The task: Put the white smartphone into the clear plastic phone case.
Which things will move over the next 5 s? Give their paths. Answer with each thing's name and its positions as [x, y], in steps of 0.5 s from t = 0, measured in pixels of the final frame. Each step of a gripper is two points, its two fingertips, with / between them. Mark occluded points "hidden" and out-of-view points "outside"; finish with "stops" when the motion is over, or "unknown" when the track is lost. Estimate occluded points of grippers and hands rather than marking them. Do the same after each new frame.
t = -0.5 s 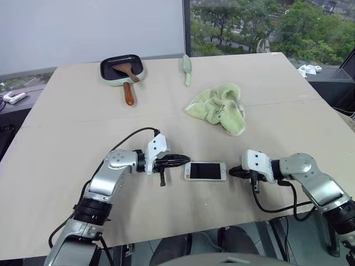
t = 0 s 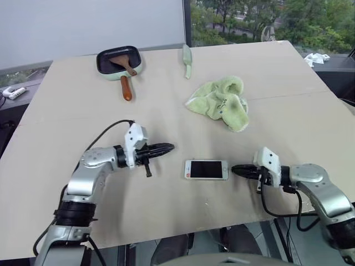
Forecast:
white smartphone: [206, 170] [206, 169] [205, 169] [204, 169] [203, 169] [201, 168] [200, 168] [199, 168] [200, 169] stops
left gripper: [174, 146]/[174, 147] [183, 153]/[183, 154] [192, 160]/[192, 161] [195, 160]/[194, 161] [195, 162]/[194, 163] [194, 166]/[194, 167] [193, 165]/[192, 166] [191, 165]/[191, 166] [191, 165]/[191, 166] [192, 163]/[192, 165] [194, 162]/[193, 163]
right gripper: [231, 168]/[232, 170] [230, 169]/[231, 170] [229, 169]/[229, 171] [225, 171]/[225, 173] [221, 172]/[221, 174] [217, 173]/[218, 175] [215, 173]/[216, 175] [213, 173]/[214, 175] [216, 174]/[217, 176] [222, 170]/[223, 172] [221, 173]/[222, 175]

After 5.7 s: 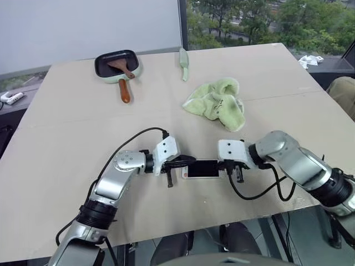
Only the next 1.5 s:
left gripper: [196, 159]/[196, 160] [196, 161]/[195, 162] [191, 158]/[190, 159] [171, 147]/[170, 149]
right gripper: [216, 166]/[217, 167] [224, 165]/[224, 167] [219, 162]/[220, 164] [232, 149]/[232, 151]

